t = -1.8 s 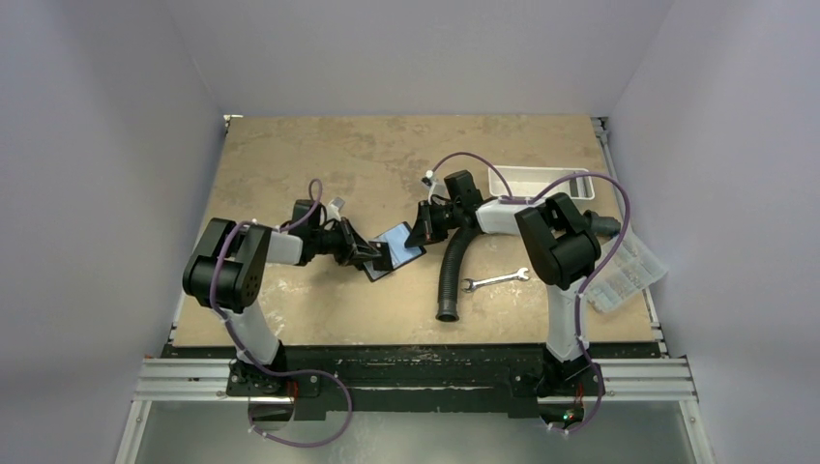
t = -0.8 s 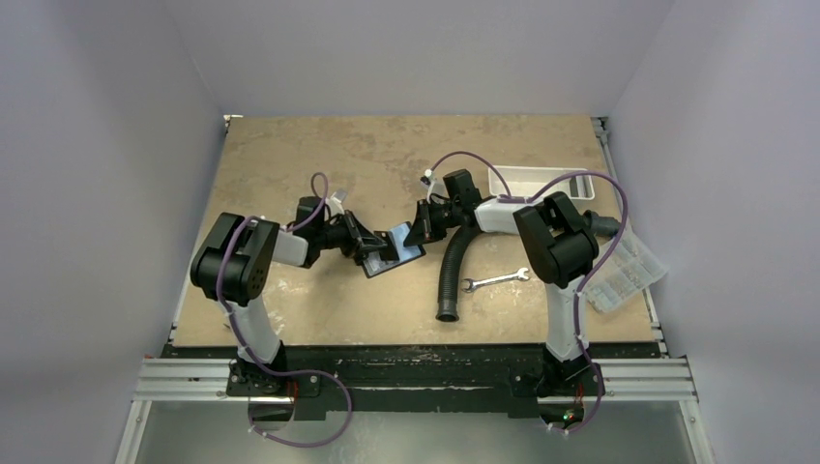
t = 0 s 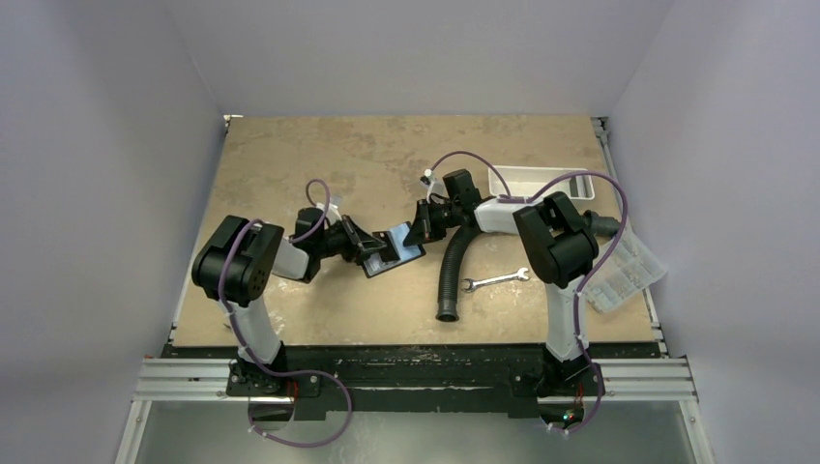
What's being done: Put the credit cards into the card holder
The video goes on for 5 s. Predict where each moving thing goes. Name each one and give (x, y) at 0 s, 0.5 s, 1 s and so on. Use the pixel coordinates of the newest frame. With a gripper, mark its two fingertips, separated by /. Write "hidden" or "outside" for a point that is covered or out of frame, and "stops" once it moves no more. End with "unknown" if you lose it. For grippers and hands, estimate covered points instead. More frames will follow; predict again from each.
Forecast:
dark credit card: (387, 246) (389, 245) (392, 245) (395, 244) (398, 244) stops
robot's left gripper: (385, 244)/(386, 244) (390, 244)/(391, 244) (385, 246)/(395, 237) (384, 247)/(386, 246) (394, 245)/(395, 244) (387, 247)/(400, 239) (394, 246)/(408, 238) (391, 248)/(407, 239) (393, 248)/(407, 241) (393, 249)/(396, 248) (394, 249)/(395, 248)

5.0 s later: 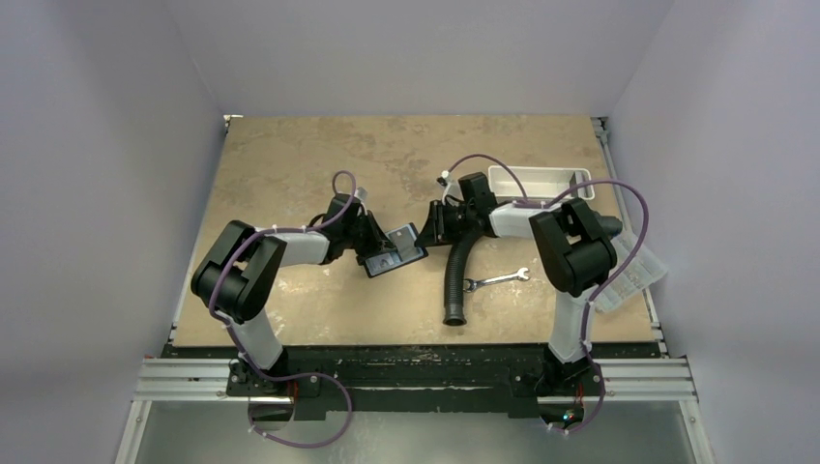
robot's right gripper: (415, 243)/(419, 243) (416, 240)/(421, 241) (417, 244)/(421, 245) (414, 246)/(418, 246) (413, 245)/(419, 246) (413, 246)/(419, 247) (410, 246)/(414, 247) (393, 245)/(397, 246) (411, 243)/(424, 243) (412, 249)/(423, 248) (411, 253)/(420, 252)

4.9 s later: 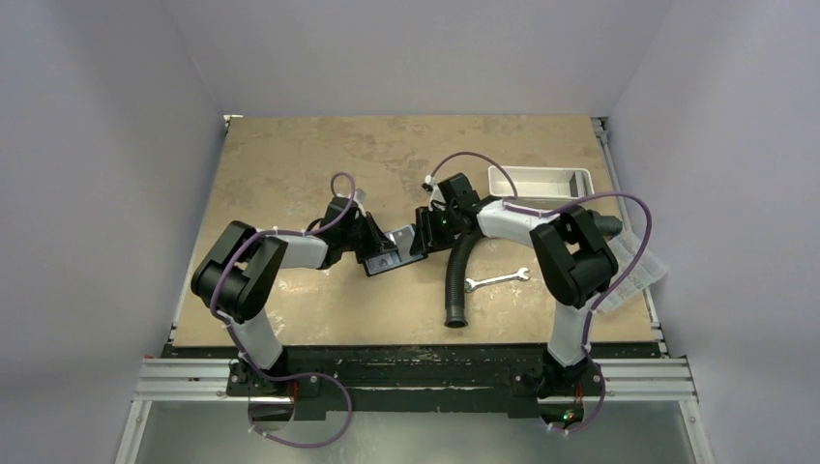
dark credit card: (402, 240) (402, 240) (399, 238) (391, 241) (386, 245) (382, 248) stops
robot's left gripper: (394, 249)/(395, 248) (394, 249)/(395, 248) (394, 249)/(396, 248) (383, 256)/(391, 251) (368, 250)/(380, 241) (375, 236)/(394, 225) (376, 237)/(393, 229) (371, 242)/(384, 236) (365, 246)/(380, 242) (366, 210)/(391, 210) (365, 221)/(389, 224)
robot's right gripper: (411, 252)/(421, 252) (409, 254)/(418, 253) (404, 250)/(412, 249) (394, 244)/(402, 243) (394, 245)/(398, 245) (394, 246)/(397, 246) (394, 246)/(397, 246) (395, 245)/(407, 244) (422, 223)/(440, 219) (552, 157)/(583, 168) (571, 172)/(602, 177)

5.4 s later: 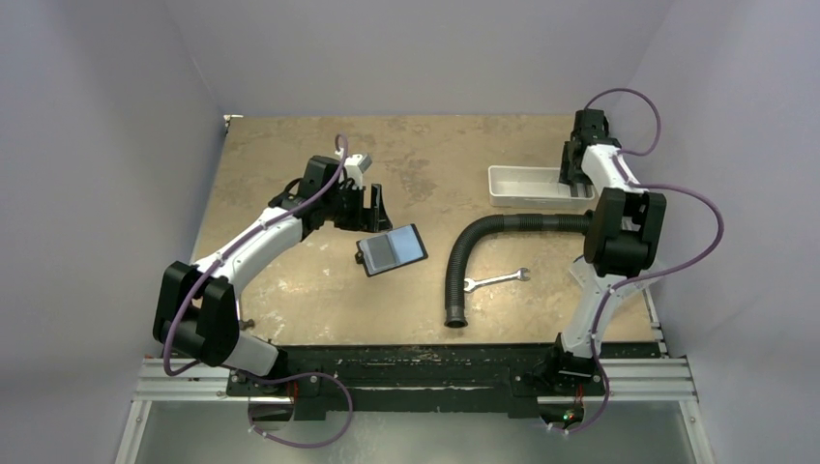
black credit card: (574, 186) (574, 186) (575, 186) (575, 186) (575, 186) (575, 185) (574, 182) (570, 176) (565, 172) (479, 186) (415, 221)
robot's left gripper: (367, 223)/(391, 226) (368, 224)/(392, 226) (368, 224)/(392, 227) (369, 224)/(393, 227) (369, 224)/(393, 227) (370, 224)/(394, 227) (370, 224)/(394, 227) (370, 224)/(394, 227) (370, 224)/(394, 227) (372, 234)/(388, 234) (374, 248)/(382, 248)
robot's right gripper: (574, 184)/(601, 186) (578, 183)/(601, 185) (583, 184)/(595, 185) (579, 188)/(596, 189) (582, 188)/(596, 188) (582, 187)/(597, 187) (586, 186)/(596, 186) (587, 181)/(590, 181) (584, 171)/(584, 171) (480, 158)/(480, 158) (415, 224)/(415, 224)

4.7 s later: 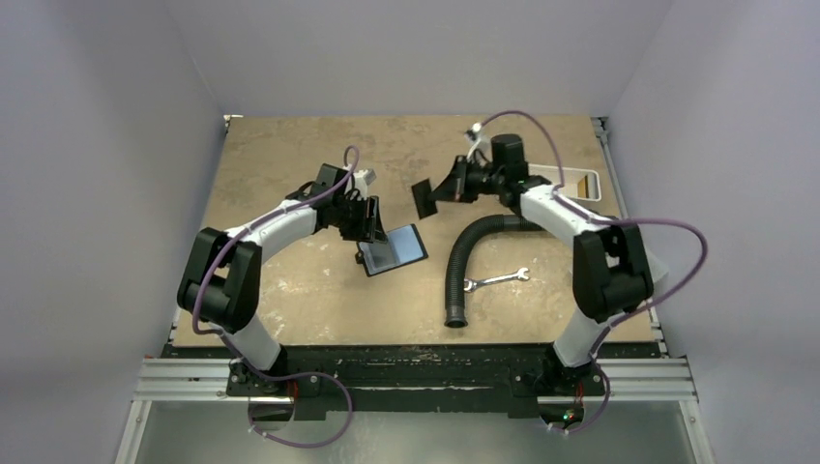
black credit card: (424, 197) (410, 233) (406, 246) (403, 252) (400, 248) (398, 245) (396, 246) (394, 248) (391, 249) (386, 252) (380, 254)
robot's left gripper: (373, 240)/(386, 239) (374, 248)/(380, 248) (373, 248)/(377, 248) (373, 248)/(377, 248) (373, 248)/(377, 248) (373, 248)/(377, 248) (373, 248)/(377, 248) (363, 238)/(372, 238) (359, 250)/(364, 250) stops
robot's right gripper: (432, 195)/(432, 195) (413, 232)/(413, 232) (411, 243)/(411, 243) (407, 248)/(407, 248) (405, 245)/(405, 245) (401, 240)/(401, 240) (399, 243)/(399, 243) (396, 246)/(398, 248) (397, 245)/(403, 247) (391, 252)/(391, 252) (388, 255)/(390, 255)

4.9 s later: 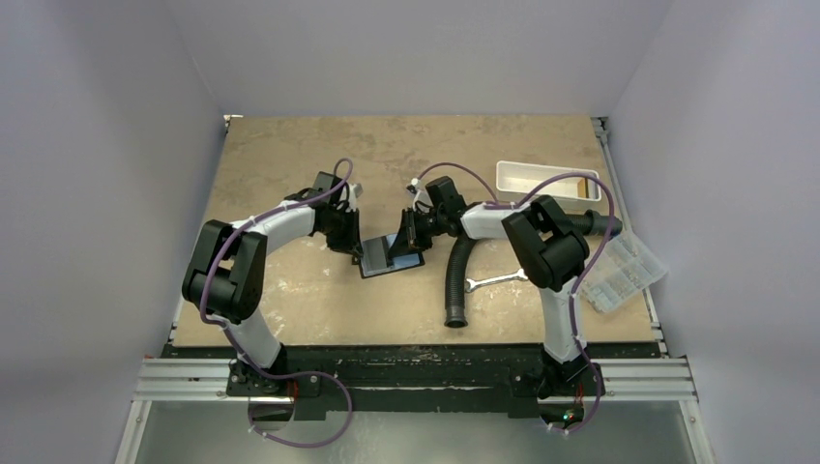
robot's left gripper: (361, 253)/(363, 253) (361, 253)/(363, 253) (361, 253)/(363, 253) (361, 253)/(363, 253) (360, 253)/(361, 253) (358, 249)/(362, 248) (343, 246)/(362, 246) (344, 260)/(352, 260) (346, 260)/(349, 260) (350, 263)/(353, 263) (354, 266)/(357, 266)
robot's right gripper: (389, 254)/(390, 255) (383, 259)/(385, 259) (383, 258)/(386, 258) (383, 256)/(386, 256) (378, 253)/(382, 253) (382, 249)/(392, 247) (393, 254)/(405, 249) (397, 254)/(411, 250) (405, 248)/(429, 246) (390, 247)/(413, 250) (379, 241)/(398, 246)

